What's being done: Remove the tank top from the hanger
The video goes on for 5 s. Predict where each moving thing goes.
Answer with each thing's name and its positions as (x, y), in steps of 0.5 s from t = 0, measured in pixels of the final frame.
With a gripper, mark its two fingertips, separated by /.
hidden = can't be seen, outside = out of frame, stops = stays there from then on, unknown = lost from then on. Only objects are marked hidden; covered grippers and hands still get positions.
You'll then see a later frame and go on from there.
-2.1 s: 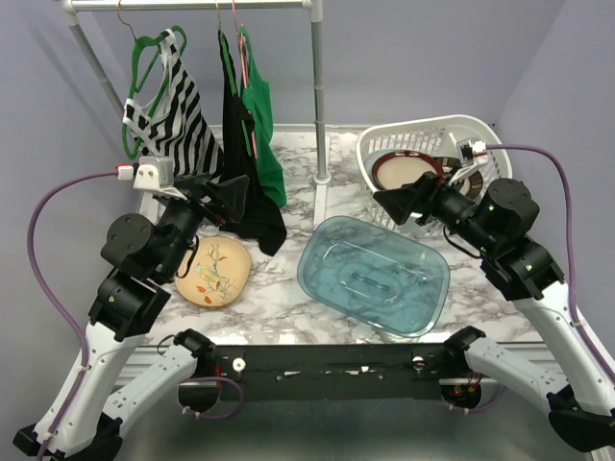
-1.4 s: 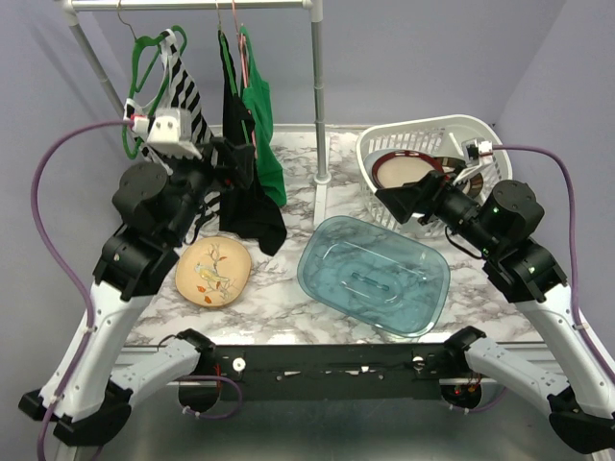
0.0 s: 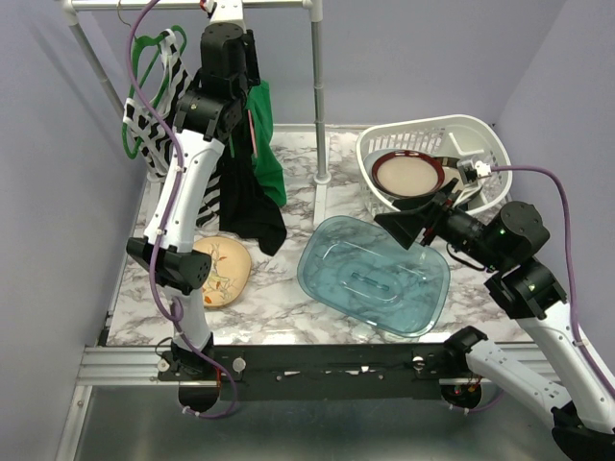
green tank top: (262, 134) (262, 132) (262, 127) (260, 121) (255, 133) (258, 168) (280, 212) (279, 219) (281, 216) stops
pink wire hanger: (245, 82) (247, 82) (246, 79) (239, 76) (234, 96) (237, 138) (255, 186) (261, 188) (258, 192) (251, 198) (248, 192)
black tank top: (246, 173) (244, 173) (244, 173) (244, 173) (244, 173) (244, 172) (243, 170) (240, 165) stops
robot's left gripper: (227, 63)/(246, 62) (245, 62)/(245, 62) (244, 56)/(244, 56) (236, 49)/(236, 49) (237, 77)/(237, 77) (232, 126)/(232, 126) (256, 178)/(256, 178) (259, 178)/(259, 178) (252, 182)/(252, 182) (244, 189)/(244, 189) (239, 182)/(239, 182)
robot's right gripper: (376, 215)/(393, 201) (379, 216)/(396, 201) (379, 216)/(396, 202) (382, 219)/(398, 204) (384, 219)/(400, 203) (366, 194)/(382, 182) (330, 180)/(337, 160) (314, 183)/(317, 172) (339, 155)/(339, 155) (352, 144)/(352, 144) (348, 144)/(348, 144)

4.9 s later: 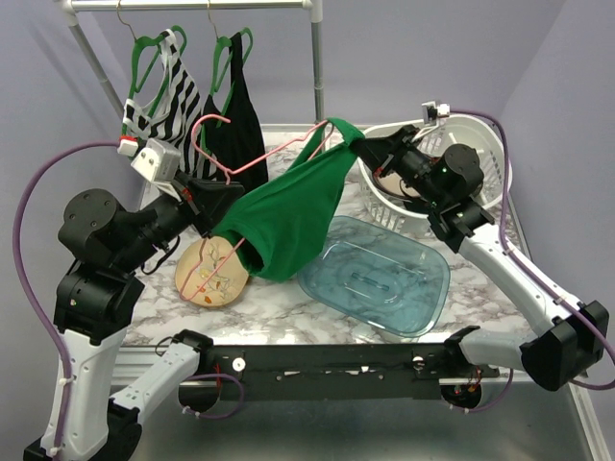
green tank top: (287, 210) (273, 235) (270, 279) (283, 257) (310, 197) (355, 187) (366, 211) (370, 237) (375, 261) (362, 277) (361, 280)
pink wire hanger: (250, 195) (236, 170) (215, 134) (199, 155) (191, 195) (192, 195) (189, 195) (190, 195) (192, 195) stops
robot's left gripper: (241, 184)/(241, 184) (230, 172)/(230, 172) (207, 139)/(207, 139) (197, 160)/(197, 160) (188, 192)/(188, 192) (186, 193)/(186, 193) (185, 193)/(185, 193) (186, 193)/(186, 193) (189, 193)/(189, 193) stops
robot's right gripper: (352, 140)/(352, 140) (321, 178)/(321, 178) (294, 222)/(294, 222) (292, 202)/(292, 202) (327, 109)/(327, 109) (377, 68)/(377, 68) (371, 164)/(371, 164) (395, 187)/(395, 187) (386, 194)/(386, 194) (360, 239)/(360, 239) (357, 272)/(370, 273)

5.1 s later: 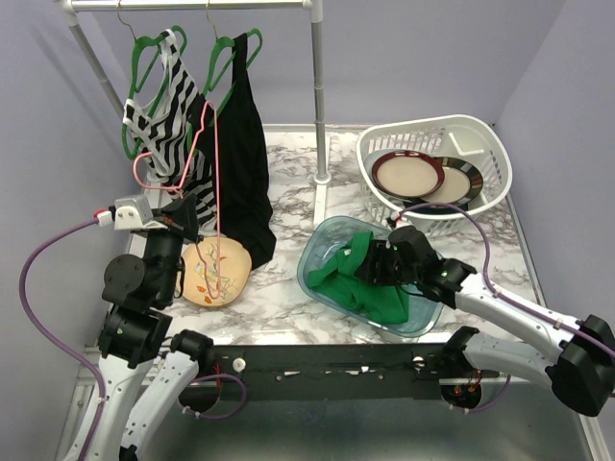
pink wire hanger: (196, 195) (202, 193) (223, 156) (246, 117) (260, 82) (265, 69) (271, 74) (271, 76) (279, 73) (275, 77) (273, 75)
robot's left gripper: (192, 192)/(192, 192) (199, 184)/(199, 184) (226, 152)/(226, 152) (255, 117)/(255, 117) (257, 48)/(257, 48) (269, 55)/(269, 55) (257, 61)/(285, 66) (212, 47)/(255, 53) (192, 68)/(220, 67) (206, 68)/(220, 68) (216, 67)/(216, 67)
robot's right gripper: (355, 272)/(373, 273) (351, 242)/(372, 239) (348, 239)/(366, 233) (350, 231)/(366, 223) (353, 230)/(369, 220) (350, 230)/(366, 221) (349, 230)/(365, 221) (349, 231)/(364, 223) (351, 235)/(365, 226) (348, 235)/(362, 227) (346, 234)/(360, 226)

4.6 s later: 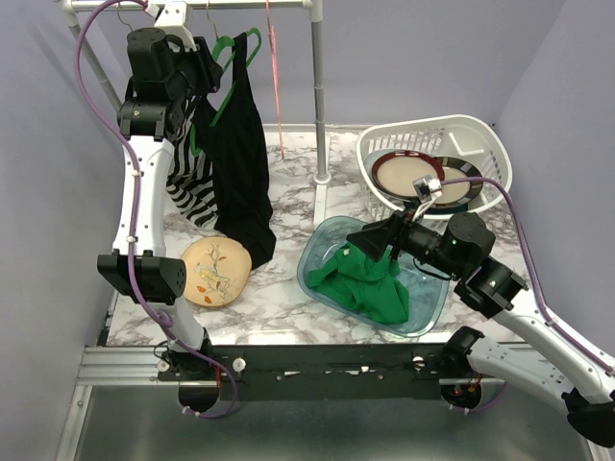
black tank top: (237, 163) (237, 161) (237, 159) (235, 166) (230, 185) (227, 211) (232, 239) (237, 249) stops
green plastic hanger: (222, 82) (221, 80) (220, 78) (215, 96) (204, 142) (198, 184) (218, 220) (231, 232) stops
robot's left gripper: (206, 68)/(220, 68) (216, 67)/(216, 67) (216, 66)/(216, 66) (208, 60)/(208, 60) (202, 108)/(202, 108) (194, 176)/(194, 176) (204, 208)/(204, 208) (239, 227)/(239, 227) (237, 228)/(237, 228) stops
robot's right gripper: (348, 235)/(362, 227) (346, 234)/(360, 226) (345, 233)/(359, 225) (348, 235)/(362, 227) (365, 216)/(384, 204) (338, 201)/(357, 187) (294, 186)/(311, 173) (264, 197)/(285, 179) (255, 206)/(279, 189) (257, 216)/(282, 197) (260, 220)/(282, 202)

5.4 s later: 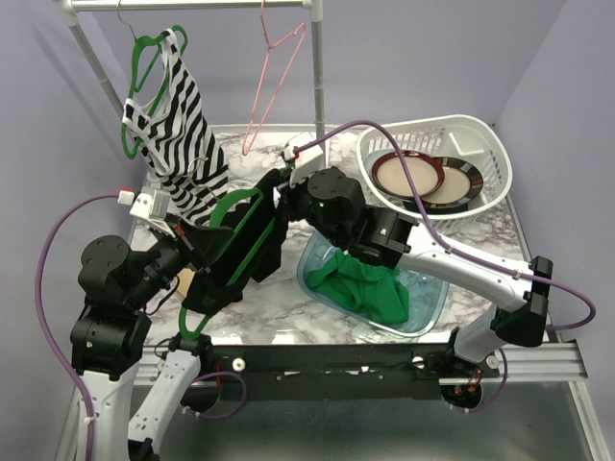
black tank top: (239, 245) (243, 242) (251, 241) (251, 247) (243, 252) (242, 257) (243, 261) (244, 263) (248, 274) (250, 280) (279, 239)
green plastic hanger: (233, 235) (234, 234) (237, 229) (228, 203) (207, 160) (192, 130) (179, 110) (166, 98) (155, 88) (156, 96) (157, 156)
robot's left gripper: (233, 228)/(233, 228) (236, 228)/(236, 228) (233, 224)/(233, 224) (223, 205)/(223, 205) (213, 173)/(213, 173) (184, 142)/(184, 142) (174, 136)/(174, 136) (168, 123)/(168, 123) (155, 103)/(155, 103) (157, 111)/(157, 111) (161, 182)/(161, 182)
robot's right gripper: (279, 185)/(279, 185) (314, 152)/(314, 152) (324, 170)/(324, 170) (300, 207)/(300, 207) (259, 265)/(259, 265) (255, 318)/(255, 318) (258, 321)/(258, 321) (263, 326)/(263, 326) (265, 337)/(265, 337) (252, 310)/(252, 310) (256, 188)/(256, 188)

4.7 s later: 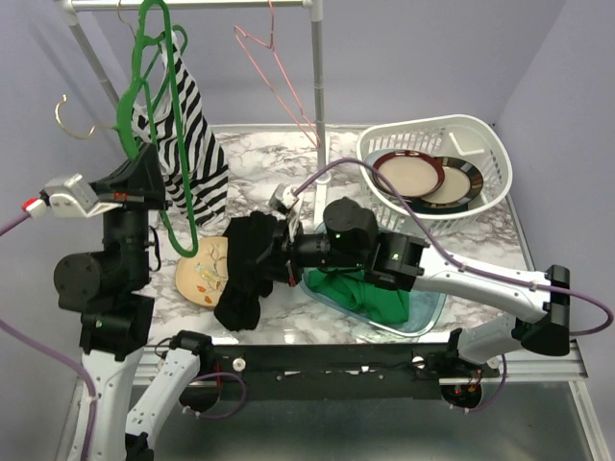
black tank top: (250, 268) (304, 215) (378, 174) (396, 183) (387, 219) (374, 251) (361, 269) stops
green plastic hanger: (150, 129) (164, 179) (166, 195) (168, 191) (174, 189) (176, 187) (180, 186) (183, 184) (183, 181) (179, 174) (177, 156)
robot's left gripper: (151, 140)/(151, 140) (163, 192)/(163, 192) (165, 194)/(165, 194) (166, 193)/(166, 193) (173, 188)/(173, 188) (174, 185)/(174, 185) (177, 184)/(177, 184) (178, 178)/(178, 178) (179, 173)/(179, 173) (176, 171)/(176, 171) (178, 148)/(178, 148)
robot's right gripper: (248, 273)/(248, 273) (280, 120)/(280, 120) outside (447, 13)/(447, 13) (412, 100)/(412, 100) (378, 184)/(378, 184) (345, 236)/(345, 236) (370, 268)/(370, 268) (348, 249)/(360, 248) (337, 294)/(341, 293) (353, 280)/(357, 279)

